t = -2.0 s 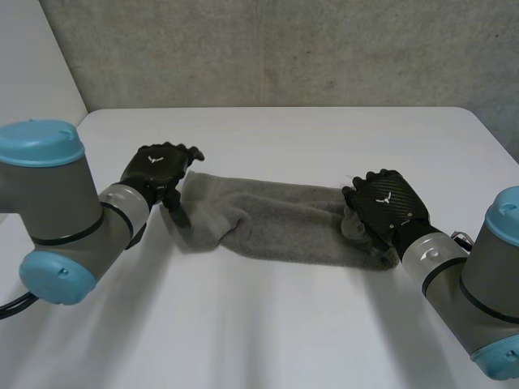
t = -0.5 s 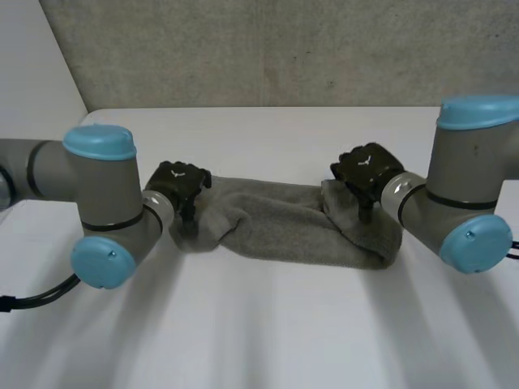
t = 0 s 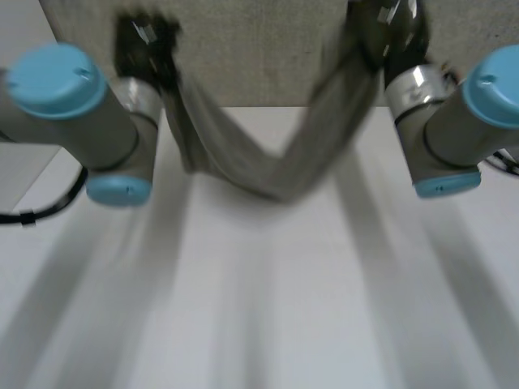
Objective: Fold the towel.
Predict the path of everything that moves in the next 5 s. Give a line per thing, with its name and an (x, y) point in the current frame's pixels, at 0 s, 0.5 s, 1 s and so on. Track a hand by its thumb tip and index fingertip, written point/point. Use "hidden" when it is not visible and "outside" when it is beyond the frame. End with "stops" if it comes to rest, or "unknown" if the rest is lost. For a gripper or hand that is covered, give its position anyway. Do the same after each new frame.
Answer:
gray towel: (272, 138) (266, 191) (296, 250) (289, 255) (281, 259) (278, 260) (271, 159) (250, 92) (251, 195) (256, 199) (258, 200)
left robot hand: (174, 88)/(175, 61) (150, 186)/(157, 162) (134, 270)/(154, 235) (134, 294)/(154, 260) (134, 319)/(153, 285) (135, 317)/(152, 288) (139, 255)/(150, 239) outside (120, 214)/(126, 186) (106, 213)/(113, 185) (104, 210)/(110, 182)
right robot hand: (373, 66)/(350, 36) (377, 199)/(354, 169) (458, 238)/(423, 182) (421, 249)/(393, 204) (383, 260)/(363, 226) (360, 252)/(343, 224) (378, 203)/(356, 166) outside (388, 230)/(365, 190) (392, 243)/(378, 194) (384, 249)/(381, 215)

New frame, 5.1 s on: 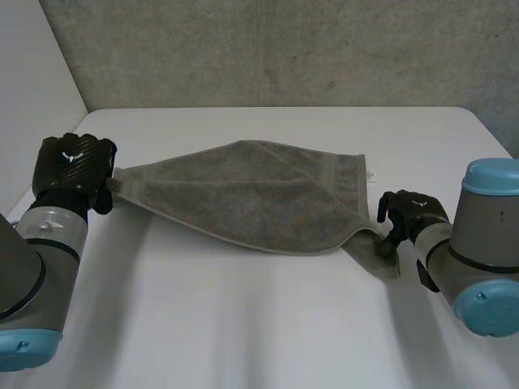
gray towel: (258, 200) (256, 187) (268, 212) (274, 192) (253, 40) (260, 192) (270, 182) (275, 218) (271, 227) (268, 235) (276, 236)
left robot hand: (104, 210)/(109, 182) (89, 178)/(93, 149) (101, 164)/(106, 139) (115, 156)/(122, 135) outside (112, 218)/(122, 193) (50, 183)/(66, 144) (78, 202)/(93, 174) (112, 205)/(120, 170) (125, 211)/(131, 138) (137, 223)/(146, 138)
right robot hand: (383, 250)/(381, 220) (391, 193)/(383, 174) (405, 154)/(392, 134) (417, 126)/(401, 104) outside (397, 208)/(373, 176) (468, 173)/(435, 131) (437, 185)/(411, 156) (403, 190)/(379, 156) (415, 189)/(391, 129) (433, 255)/(410, 197)

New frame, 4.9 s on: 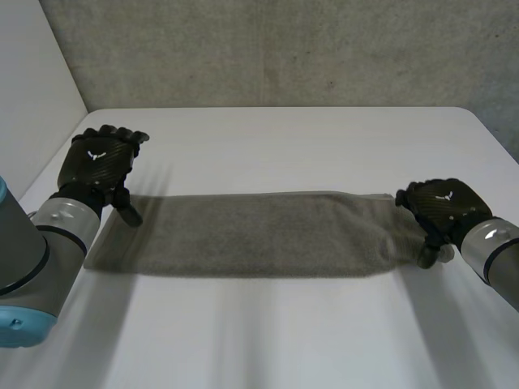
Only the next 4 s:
gray towel: (268, 235) (310, 240) (333, 243) (285, 244) (285, 246) (282, 245) (267, 241) (259, 248) (259, 248)
left robot hand: (136, 222)/(146, 138) (139, 225)/(148, 141) (141, 228)/(149, 144) (147, 228)/(156, 143) (176, 232)/(191, 144) (201, 256)/(219, 174) (180, 217)/(192, 123) (162, 201)/(164, 104) (204, 253)/(215, 167)
right robot hand: (424, 263)/(400, 202) (470, 221)/(451, 177) (449, 202)/(434, 175) (238, 255)/(219, 219) (333, 226)/(303, 152) (363, 282)/(338, 238) (287, 246)/(266, 213) (270, 224)/(236, 159) (287, 260)/(261, 192)

